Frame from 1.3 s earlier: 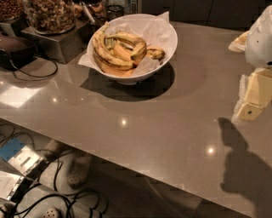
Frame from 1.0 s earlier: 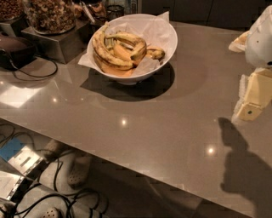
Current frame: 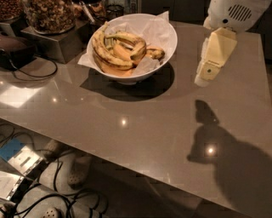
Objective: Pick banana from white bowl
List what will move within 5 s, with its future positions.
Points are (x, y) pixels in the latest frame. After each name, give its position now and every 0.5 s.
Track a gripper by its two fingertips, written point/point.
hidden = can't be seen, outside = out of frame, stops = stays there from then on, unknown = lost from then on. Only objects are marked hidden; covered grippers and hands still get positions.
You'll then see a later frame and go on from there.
robot gripper: (200, 84)/(205, 26) (183, 75)/(189, 19) (154, 57)/(161, 8) (145, 51)/(156, 6) (132, 43)/(147, 6) (121, 36)/(141, 5) (118, 35)/(141, 7) (116, 37)/(142, 13) (116, 36)/(143, 15) (117, 35)/(145, 17) (119, 40)/(145, 23)

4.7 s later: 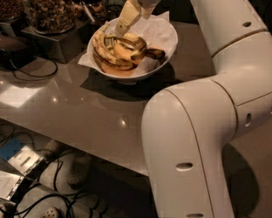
spotted yellow banana: (132, 43) (132, 43) (132, 43) (132, 43) (132, 43) (132, 42) (133, 40) (137, 33) (140, 32) (143, 33) (146, 37)
robot gripper: (119, 36)/(145, 18) (119, 41)/(145, 25) (119, 45)/(142, 31) (121, 47)/(141, 35) (125, 47)/(139, 37) (128, 45)/(137, 36) (129, 41)/(137, 33) (133, 34)/(142, 25) (136, 34)/(144, 24) (139, 34)/(147, 25) (141, 38)/(149, 28)

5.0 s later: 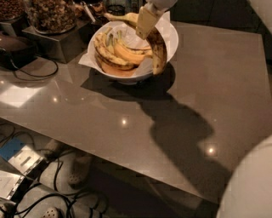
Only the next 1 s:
spotted yellow banana: (146, 37) (147, 44) (149, 52)
robot gripper: (141, 38)/(149, 28) (142, 44)/(150, 34) (143, 51)/(152, 39)

